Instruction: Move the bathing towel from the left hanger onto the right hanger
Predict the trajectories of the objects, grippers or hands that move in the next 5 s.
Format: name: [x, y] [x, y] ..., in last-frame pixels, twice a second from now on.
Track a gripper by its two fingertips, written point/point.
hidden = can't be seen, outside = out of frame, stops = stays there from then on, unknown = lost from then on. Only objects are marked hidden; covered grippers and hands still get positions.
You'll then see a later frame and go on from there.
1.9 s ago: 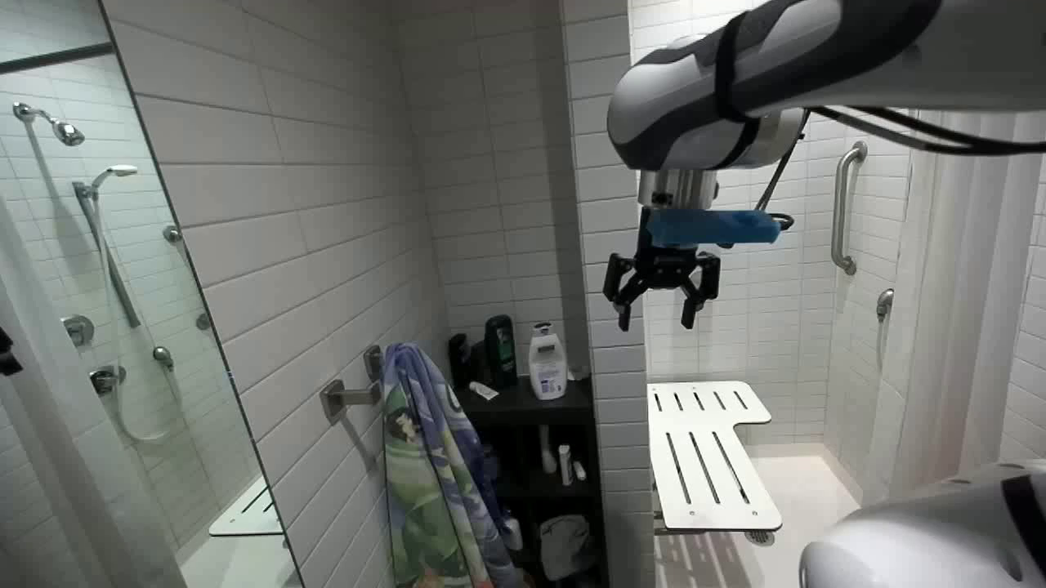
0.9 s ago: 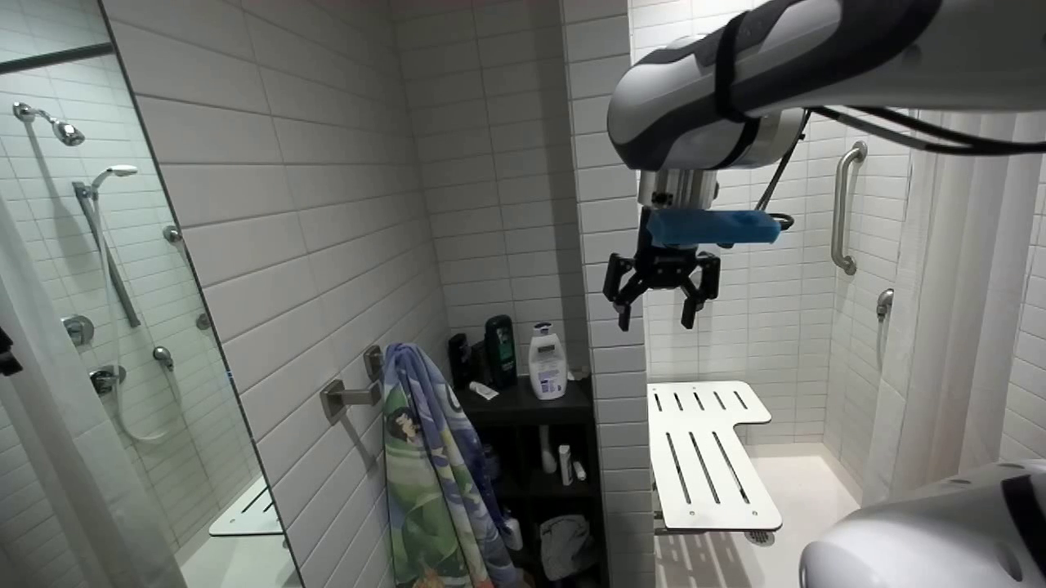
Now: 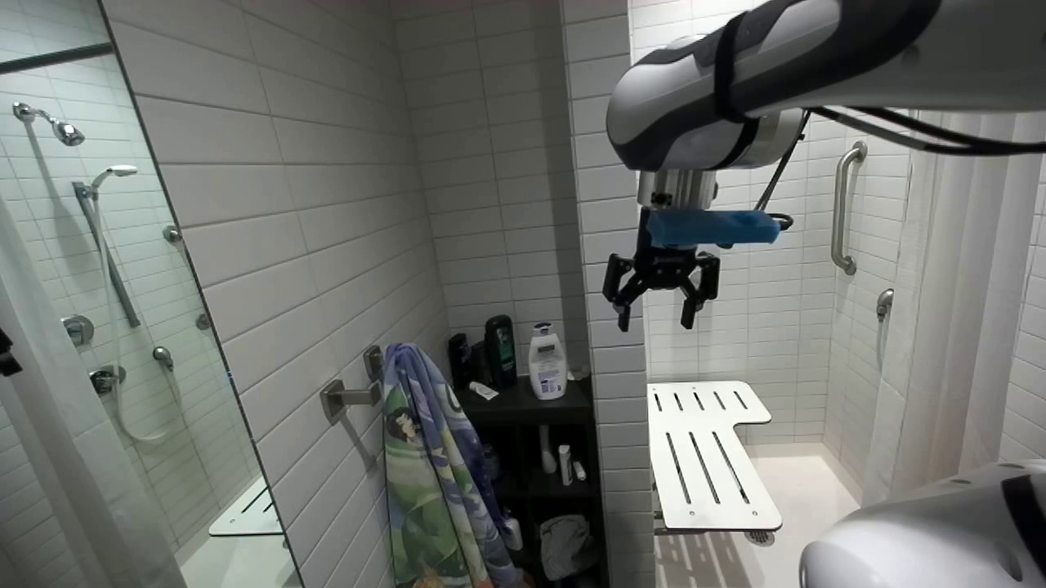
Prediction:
gripper: [683, 328]/[625, 331] [655, 345]/[597, 352] [555, 371]/[495, 378] [521, 379]/[459, 387] [521, 378]/[461, 386] [502, 395]/[441, 402] [482, 400]/[425, 405] [459, 388]/[404, 392] [444, 367]/[392, 369] [440, 357]/[391, 356] [440, 358]/[390, 358]

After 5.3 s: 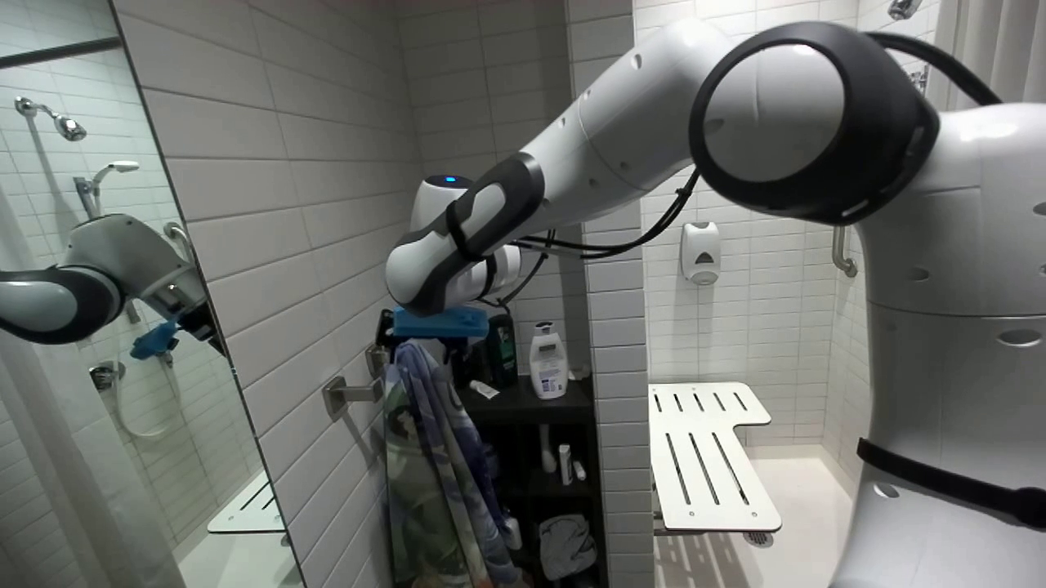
gripper: [443, 362]/[394, 361] [443, 375]/[395, 375] [434, 387]/[388, 386] [437, 381]/[393, 382] [434, 384]/[390, 385] [439, 381]/[397, 383] [426, 388]/[399, 389] [413, 390]/[406, 391] [412, 387]/[405, 388] [412, 375]/[405, 375] [405, 312]/[398, 312]

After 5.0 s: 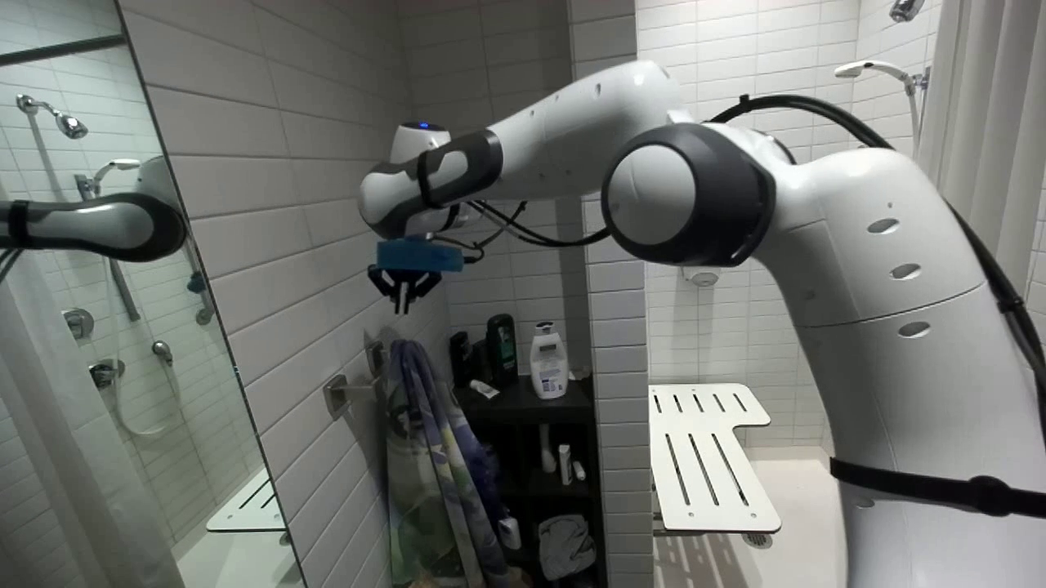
gripper: [405, 312]/[398, 312] [411, 296]/[400, 296] [442, 325]/[406, 325] [444, 351]/[397, 350] [439, 378]/[393, 377] [427, 392]/[383, 387] [426, 397]/[383, 391] [424, 385]/[382, 380] [433, 380]/[392, 375] [427, 381]/[393, 377] [409, 383]/[398, 381]

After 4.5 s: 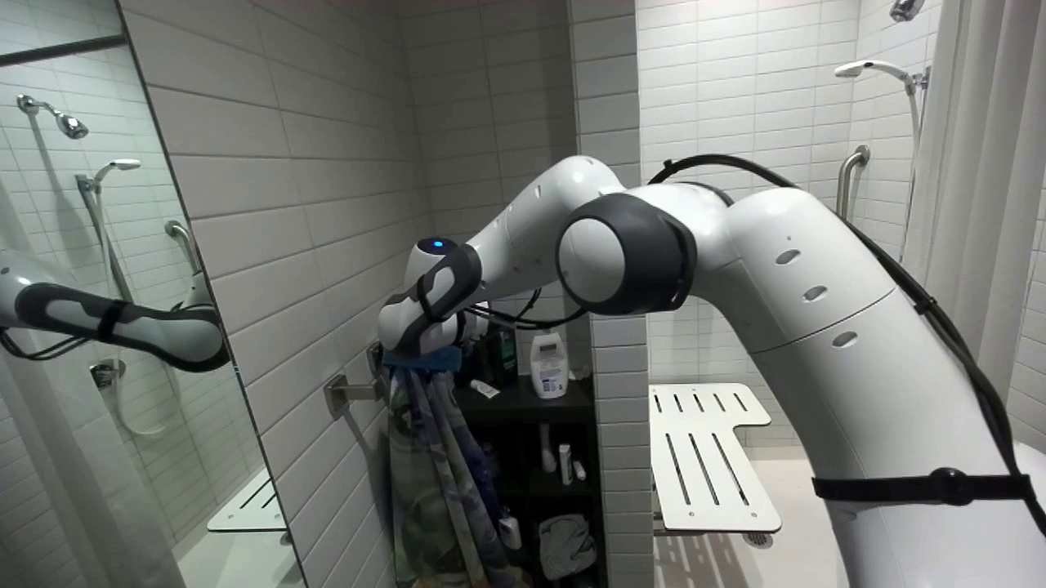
colorful patterned bath towel: [443, 483] [445, 483] [445, 482] [439, 474] [433, 466] [432, 472] [433, 484] [431, 494] [417, 494] [398, 488] [396, 491]
gripper: [428, 381]/[393, 377] [410, 382]/[398, 381] [408, 382]/[401, 381] [406, 376]/[398, 376] [397, 333]/[389, 332] [386, 327]/[376, 326] [391, 354]/[380, 353] [390, 365]/[379, 365] [370, 372]/[359, 372] [349, 374]/[338, 374] [347, 390]/[337, 391]

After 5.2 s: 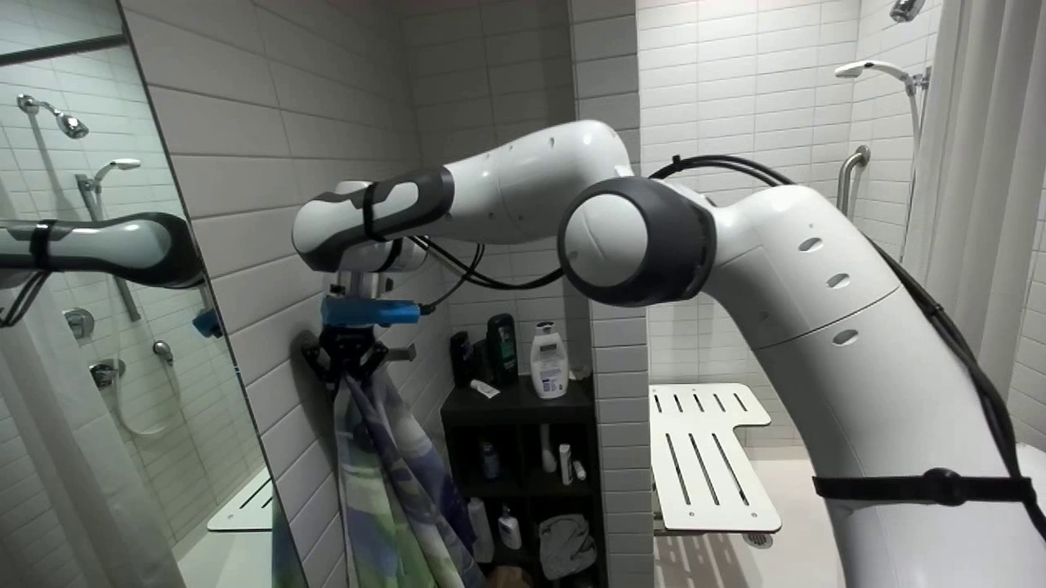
gripper: [346, 401]/[337, 402] [350, 412]/[341, 413] [352, 410]/[343, 412] [355, 396]/[345, 397] [356, 394]/[346, 395] [357, 394]/[348, 395] [359, 393]/[349, 393] [360, 392]/[350, 393] stops

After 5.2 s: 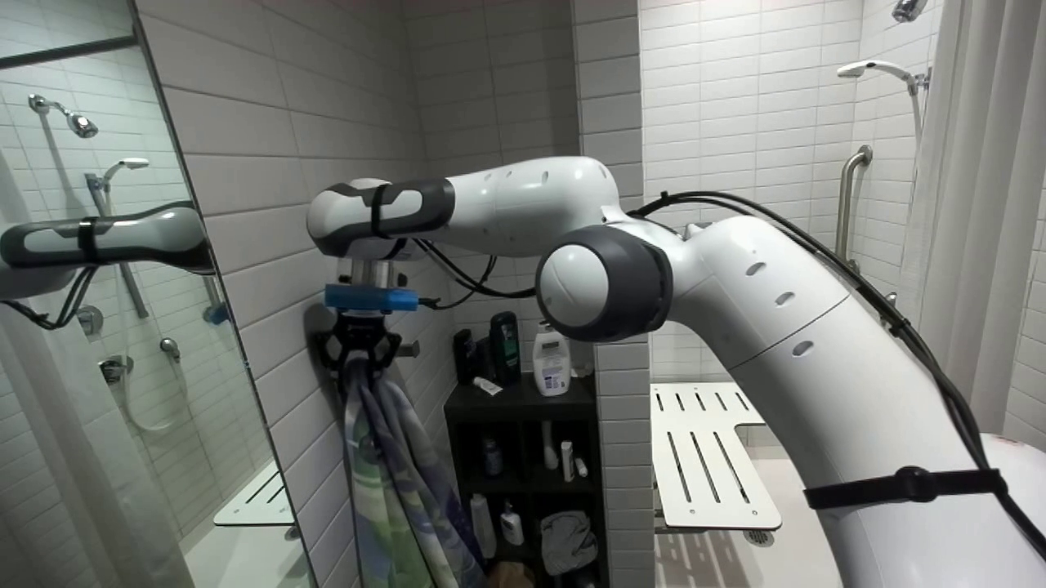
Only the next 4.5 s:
gripper: [369, 391]/[342, 391] [370, 386]/[341, 386] [399, 317]/[374, 315] [417, 284]/[394, 283] [458, 285]/[436, 285] [511, 297]/[488, 298] [555, 326]/[530, 326] [602, 329]/[577, 330] [629, 305]/[606, 308] [646, 292]/[623, 296]

